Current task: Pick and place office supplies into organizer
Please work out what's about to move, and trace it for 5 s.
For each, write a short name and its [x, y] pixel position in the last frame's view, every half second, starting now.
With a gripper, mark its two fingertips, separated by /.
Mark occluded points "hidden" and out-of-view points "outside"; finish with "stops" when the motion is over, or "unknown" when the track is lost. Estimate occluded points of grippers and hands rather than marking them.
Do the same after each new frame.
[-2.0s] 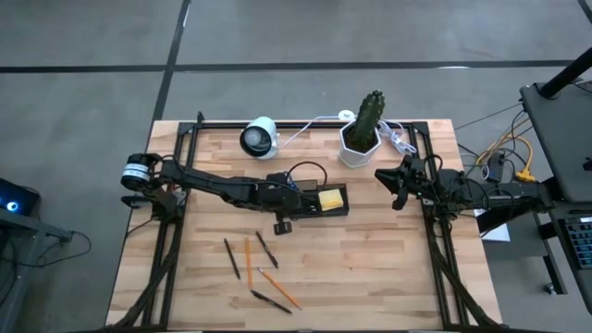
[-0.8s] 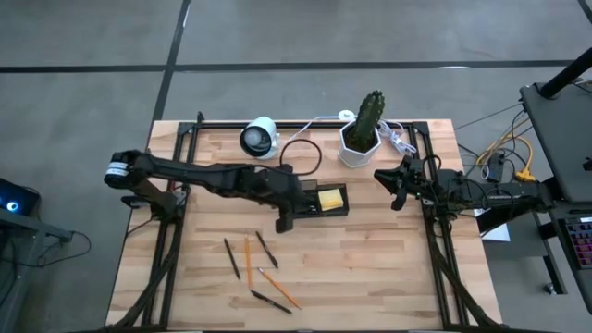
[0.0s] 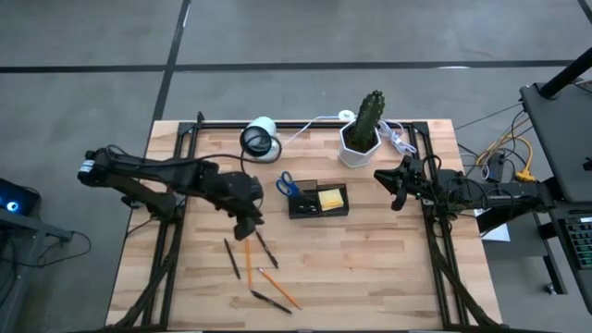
robot's left gripper: [260, 217]/[261, 223] [238, 234]/[239, 240] [229, 245]/[226, 251] [230, 247]/[225, 251] [232, 247]/[225, 254] [237, 250]/[228, 257] [236, 250]/[227, 256] [238, 254]/[230, 259] stops

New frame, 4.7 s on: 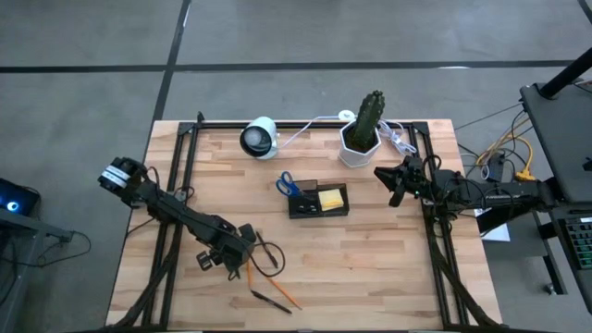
black pen: [232, 259] [235, 258] [237, 258] [235, 256] [243, 251] [261, 235] [284, 209] [301, 193] [313, 185] [317, 179] [314, 176]
robot's left gripper: [237, 255]/[228, 260] [234, 257]/[234, 257] [234, 257]/[234, 257] [232, 255]/[231, 256] [244, 256]/[244, 256] [270, 239]/[270, 240] [296, 212]/[296, 212] [310, 193]/[310, 194] [318, 179]/[318, 180] [320, 173]/[321, 174] [317, 174]/[317, 174]

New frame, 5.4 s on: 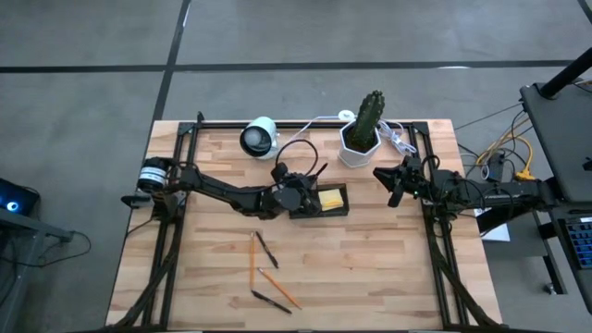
robot's left gripper: [315, 177]/[316, 177] [313, 179]/[313, 179] [311, 179]/[312, 180] [310, 177]/[314, 182] [311, 176]/[315, 181] [325, 182]/[328, 188] [323, 169]/[328, 181] stops

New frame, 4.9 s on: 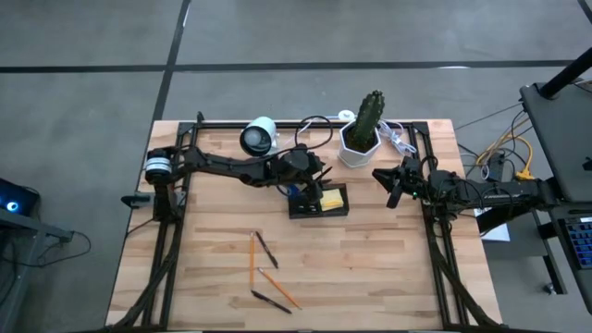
robot's left gripper: [325, 165]/[331, 179] [326, 167]/[330, 176] [328, 170]/[328, 172] [330, 168]/[331, 168] [337, 162]/[337, 162] [328, 162]/[328, 162] [322, 168]/[323, 168] [319, 173]/[319, 173] [317, 175]/[317, 176] [317, 172]/[319, 178] [318, 165]/[321, 173]

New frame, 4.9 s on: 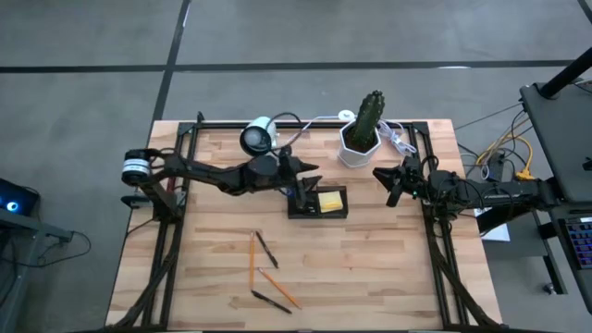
robot's left gripper: [319, 167]/[322, 175] [307, 164]/[307, 174] [302, 197]/[301, 207] [284, 226]/[283, 236] [267, 233]/[263, 243] [265, 239]/[260, 247] [266, 242]/[260, 249] [271, 244]/[265, 250] [270, 245]/[264, 251] stops

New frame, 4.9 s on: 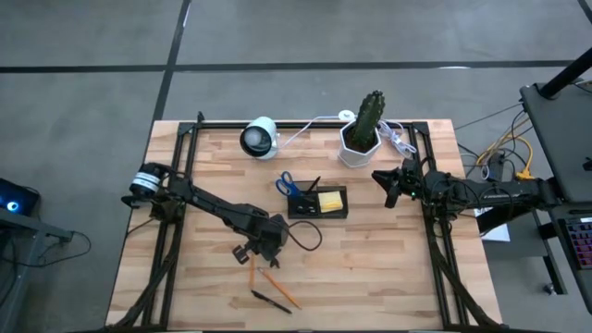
black pen with red accent: [268, 250] [271, 246] [274, 242] [286, 233] [304, 221] [308, 189] [310, 171] [313, 167] [314, 171] [313, 177] [313, 180]
robot's left gripper: [267, 249]/[267, 249] [268, 247]/[268, 247] [269, 242]/[269, 243] [278, 236]/[278, 236] [306, 222]/[306, 222] [320, 190]/[320, 190] [314, 167]/[314, 168] [312, 161]/[312, 161] [317, 168]/[317, 169] [315, 176]/[315, 176] [313, 177]/[314, 178]

